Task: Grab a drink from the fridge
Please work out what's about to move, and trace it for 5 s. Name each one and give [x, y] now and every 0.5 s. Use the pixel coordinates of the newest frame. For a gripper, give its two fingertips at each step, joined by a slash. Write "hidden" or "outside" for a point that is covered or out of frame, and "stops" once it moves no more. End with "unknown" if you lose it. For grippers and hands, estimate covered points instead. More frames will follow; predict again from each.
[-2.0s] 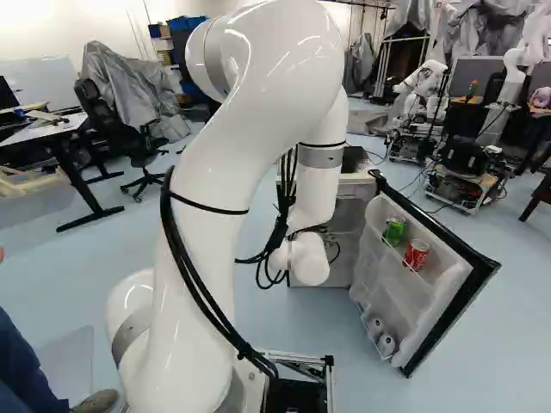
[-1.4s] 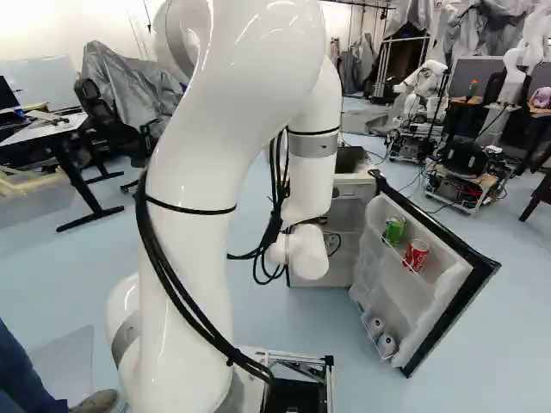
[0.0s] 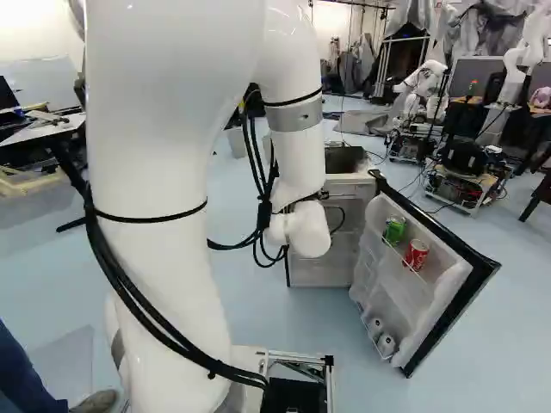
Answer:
gripper: [298, 201]/[313, 201] [299, 190]/[314, 190] [299, 180]/[314, 180] [298, 172]/[314, 172] [300, 169]/[315, 169] [304, 166]/[319, 166] [308, 163]/[323, 163] [311, 161]/[325, 161] [312, 161]/[326, 161] [308, 161]/[331, 161] [302, 160]/[339, 159]

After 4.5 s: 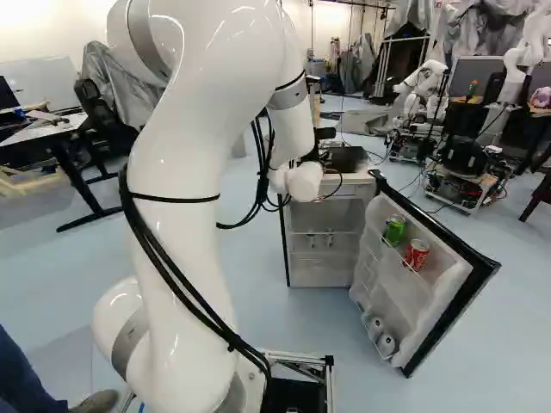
gripper: [308, 161]/[331, 161] [302, 160]/[339, 159] [311, 160]/[349, 161] [321, 161]/[360, 164] [336, 162]/[376, 168] [360, 164]/[400, 175] [379, 166]/[419, 180] [392, 168]/[431, 184] [405, 168]/[446, 186] [417, 170]/[461, 191] [423, 182]/[472, 207]

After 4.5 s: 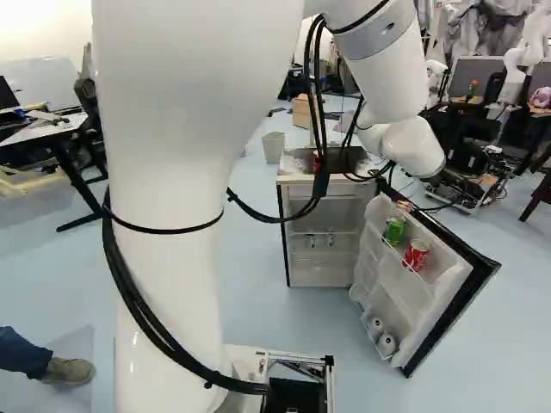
black mini fridge door: [419, 274] [419, 274] [419, 274] [419, 274] [419, 274] [419, 274] [413, 275] [405, 276] [394, 278] [381, 278] [369, 277]
gripper: [417, 170]/[461, 191] [423, 182]/[472, 207] [430, 194]/[483, 223] [431, 203]/[488, 233] [428, 210]/[489, 240] [426, 217]/[488, 247] [420, 222]/[482, 253] [413, 227]/[475, 259] [402, 231]/[467, 265] [388, 234]/[455, 269] [374, 236]/[440, 270]

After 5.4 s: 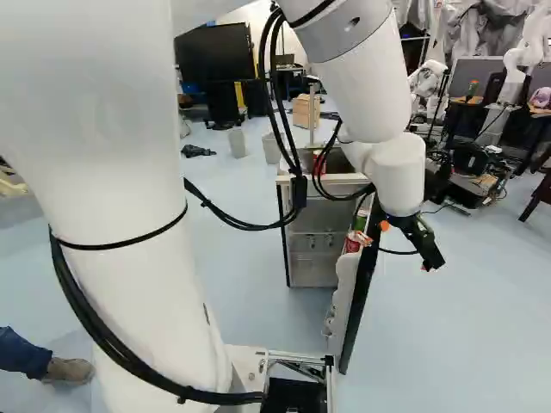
black mini fridge door: [356, 274] [346, 269] [342, 265] [339, 259] [335, 254] [333, 249] [331, 245] [330, 242] stops
gripper: [361, 237]/[427, 269] [343, 239]/[410, 267] [325, 240]/[391, 262] [310, 237]/[374, 255] [296, 232]/[357, 248] [286, 226]/[341, 240] [279, 219]/[326, 231] [274, 211]/[313, 222] [268, 205]/[302, 215] [269, 204]/[302, 215] [273, 208]/[307, 218]

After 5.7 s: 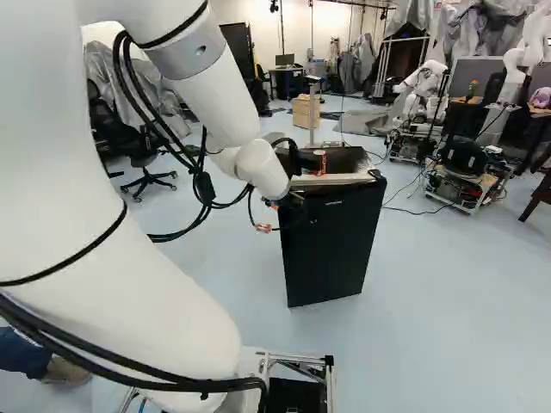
gripper: [279, 213]/[313, 221] [280, 211]/[314, 219] [282, 209]/[316, 218] [283, 206]/[316, 215] [283, 203]/[315, 211] [283, 200]/[315, 208] [283, 199]/[314, 206] stops

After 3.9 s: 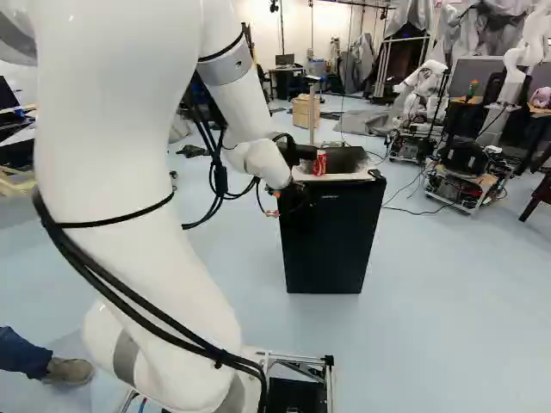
gripper: [282, 197]/[313, 205] [281, 197]/[312, 204] [281, 196]/[311, 204] [282, 196]/[313, 204] [285, 182]/[314, 191] [290, 167]/[317, 173] [294, 157]/[321, 161] [298, 159]/[324, 164] [302, 165]/[328, 171] [307, 165]/[332, 172] [311, 163]/[334, 170]

